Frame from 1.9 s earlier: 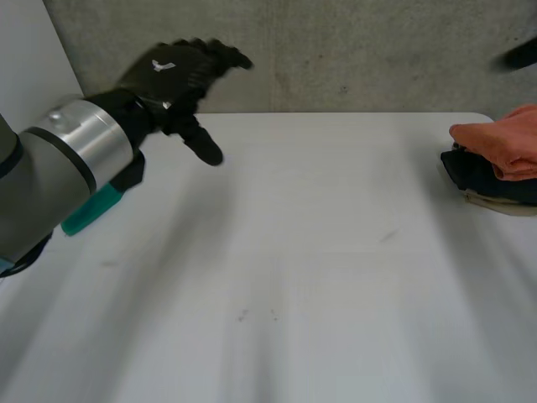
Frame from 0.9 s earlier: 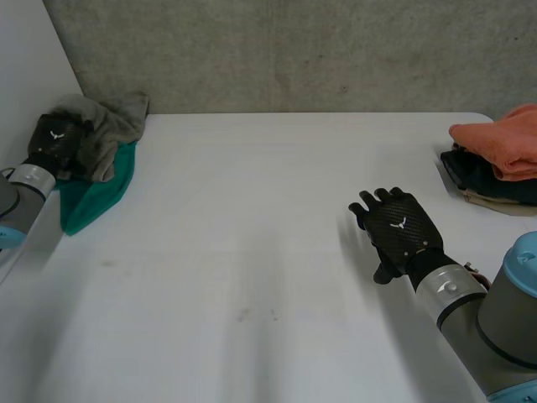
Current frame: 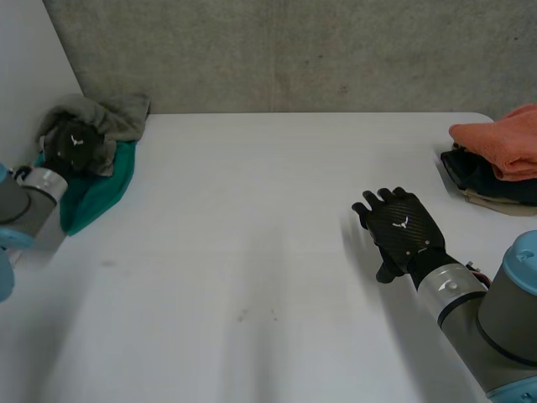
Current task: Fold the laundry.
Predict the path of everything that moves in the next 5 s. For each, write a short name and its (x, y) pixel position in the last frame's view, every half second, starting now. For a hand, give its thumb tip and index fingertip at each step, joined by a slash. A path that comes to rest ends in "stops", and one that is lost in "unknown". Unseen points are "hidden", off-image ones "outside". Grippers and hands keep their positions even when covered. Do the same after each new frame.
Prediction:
grey towel: (92, 133) (206, 195) (270, 250) (278, 247) (304, 238) (283, 250) (287, 249) (292, 244) (284, 237) (310, 196) (289, 239)
left robot hand: (94, 165)/(102, 143) (267, 181)/(282, 154) (208, 200)/(225, 136) (176, 274)/(202, 231) (223, 248)/(238, 215) (246, 271)/(267, 211) (217, 292)/(241, 230) (241, 301)/(265, 248) (241, 259)/(253, 228) (201, 178)/(211, 149) (216, 212)/(225, 188)
right robot hand: (382, 278)/(356, 206) (392, 274)/(368, 201) (398, 247)/(377, 174) (366, 306)/(336, 242) (389, 194)/(373, 159) (351, 217)/(327, 154) (357, 309)/(340, 238) (321, 307)/(311, 246) (309, 261)/(305, 228) (404, 151)/(393, 122) (395, 216)/(378, 164)

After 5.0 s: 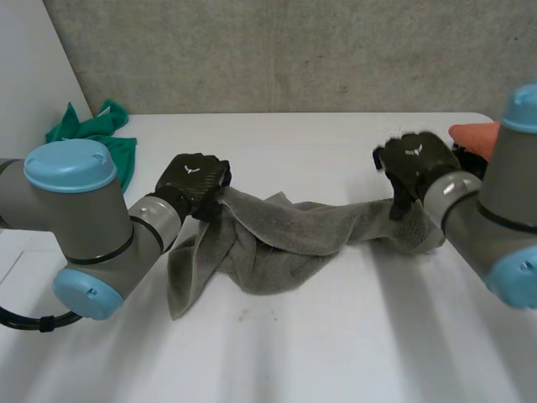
grey towel: (289, 239) (289, 240) (296, 202) (291, 70) (299, 211) (310, 214) (308, 207) (306, 203) (304, 202) (315, 165) (289, 99)
left robot hand: (216, 212)/(225, 188) (216, 229)/(225, 205) (201, 197)/(211, 173) (164, 62)/(174, 40) (217, 213)/(230, 182) (218, 203)/(231, 170) (217, 204)/(229, 171) (216, 205)/(229, 172) (206, 227)/(222, 198) (201, 119)/(211, 91) (185, 119)/(196, 84)
right robot hand: (395, 216)/(378, 164) (392, 221)/(379, 185) (403, 184)/(386, 161) (416, 64)/(406, 45) (392, 243)/(374, 215) (397, 274)/(385, 248) (385, 283)/(369, 237) (372, 255)/(359, 221) (404, 232)/(381, 197) (406, 119)/(392, 87) (394, 120)/(381, 84)

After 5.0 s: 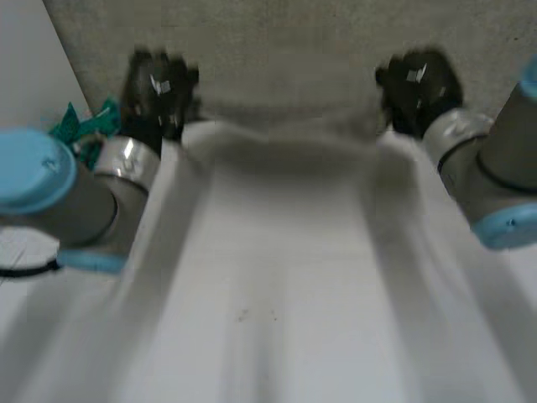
grey towel: (289, 99) (289, 161) (289, 210) (289, 212) (290, 212) (290, 203) (293, 202) (300, 221) (305, 220) (310, 218) (312, 217)
left robot hand: (185, 119)/(196, 84) (159, 191)/(178, 141) (141, 247)/(164, 192) (153, 243)/(165, 216) (158, 240)/(171, 212) (151, 221)/(160, 193) (140, 197)/(151, 172) (144, 201)/(157, 171) (155, 194)/(169, 161) (166, 186)/(180, 151) (171, 193)/(186, 155)
right robot hand: (394, 120)/(381, 84) (398, 183)/(384, 152) (401, 234)/(386, 207) (399, 240)/(384, 211) (401, 240)/(387, 211) (402, 230)/(388, 201) (411, 221)/(394, 194) (421, 224)/(399, 195) (426, 217)/(403, 173) (431, 211)/(408, 151) (411, 232)/(398, 175)

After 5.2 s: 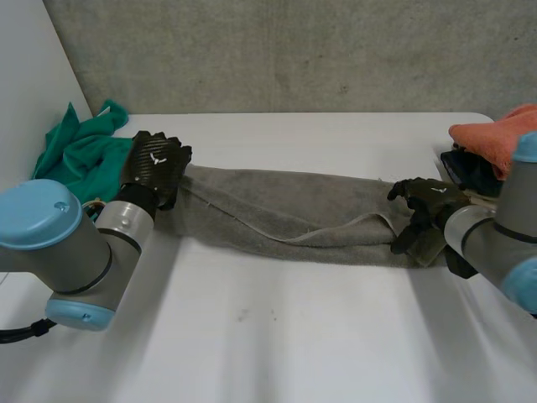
grey towel: (312, 217) (311, 217) (315, 222) (318, 185) (294, 124) (275, 150) (286, 194) (296, 229) (299, 230) (309, 232) (301, 237)
left robot hand: (172, 200)/(187, 161) (171, 202)/(186, 163) (163, 211)/(179, 173) (147, 157)/(162, 124) (137, 96)/(147, 64) (140, 155)/(149, 122) (154, 168)/(164, 138) (164, 185)/(176, 148) (164, 215)/(178, 146) (170, 227)/(180, 152) (150, 211)/(154, 133)
right robot hand: (396, 249)/(391, 196) (399, 232)/(392, 200) (424, 244)/(407, 222) (462, 191)/(439, 162) (446, 94)/(432, 59) (413, 148)/(397, 116) (407, 166)/(392, 136) (410, 187)/(396, 149) (435, 228)/(424, 173) (468, 244)/(455, 212) (399, 240)/(379, 212)

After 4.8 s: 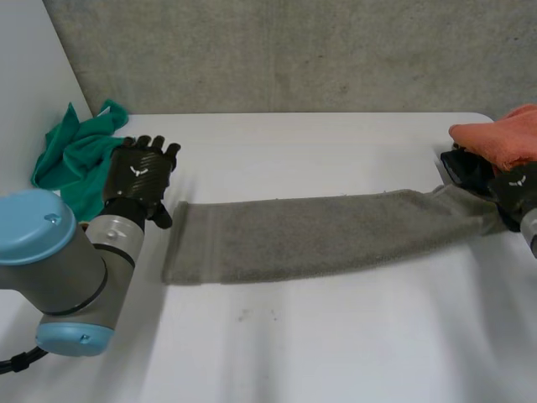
grey towel: (326, 236) (264, 238) (259, 239) (268, 240) (315, 257) (291, 257) (291, 257) (291, 257) (291, 257) (284, 245) (309, 208)
left robot hand: (167, 223)/(175, 148) (125, 193)/(122, 111) (149, 205)/(152, 123) (190, 228)/(203, 148) (190, 232)/(203, 151) (231, 221)/(248, 133) (262, 301)/(269, 231) (265, 250)/(317, 154) (262, 241)/(323, 140) (262, 238)/(322, 137) (258, 231)/(316, 129)
right robot hand: (508, 224)/(493, 195) (235, 265)/(208, 237) (260, 266)/(239, 238) (359, 258)/(350, 229) (378, 220)/(354, 181) (314, 248)/(290, 169) (320, 292)/(303, 231) (320, 296)/(290, 227) (314, 307)/(282, 239) (300, 282)/(276, 231) (323, 217)/(306, 176)

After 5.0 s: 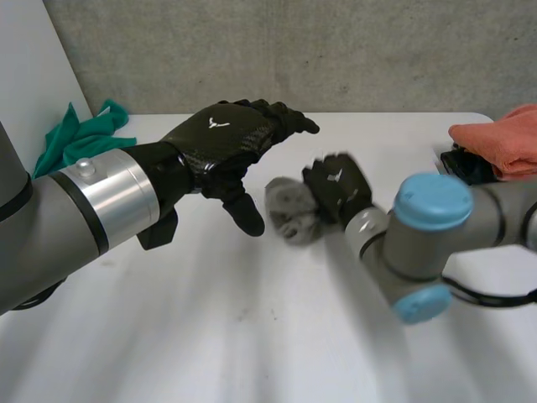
grey towel: (309, 208) (468, 44) (508, 128) stops
green towel: (87, 164) (87, 164) (87, 164) (87, 164) (87, 164) (87, 164) (87, 164) (88, 162) (122, 165) (249, 205) (245, 220)
left robot hand: (258, 231)/(316, 129) (252, 225)/(307, 124) (252, 224)/(304, 127) (253, 226)/(304, 128) (235, 196)/(275, 98) (163, 189)/(189, 114) (81, 200)/(96, 158) (87, 203)/(100, 169) (131, 188)/(143, 159) (296, 209)/(314, 140) (172, 180)/(189, 107)
right robot hand: (323, 217)/(306, 176) (495, 55)/(482, 17) (534, 144)/(530, 118) outside (451, 91)/(453, 2) (417, 164)/(408, 82) (372, 263)/(348, 189) (373, 266)/(349, 192) (382, 262)/(361, 189) (403, 251)/(387, 177) (397, 264)/(377, 190)

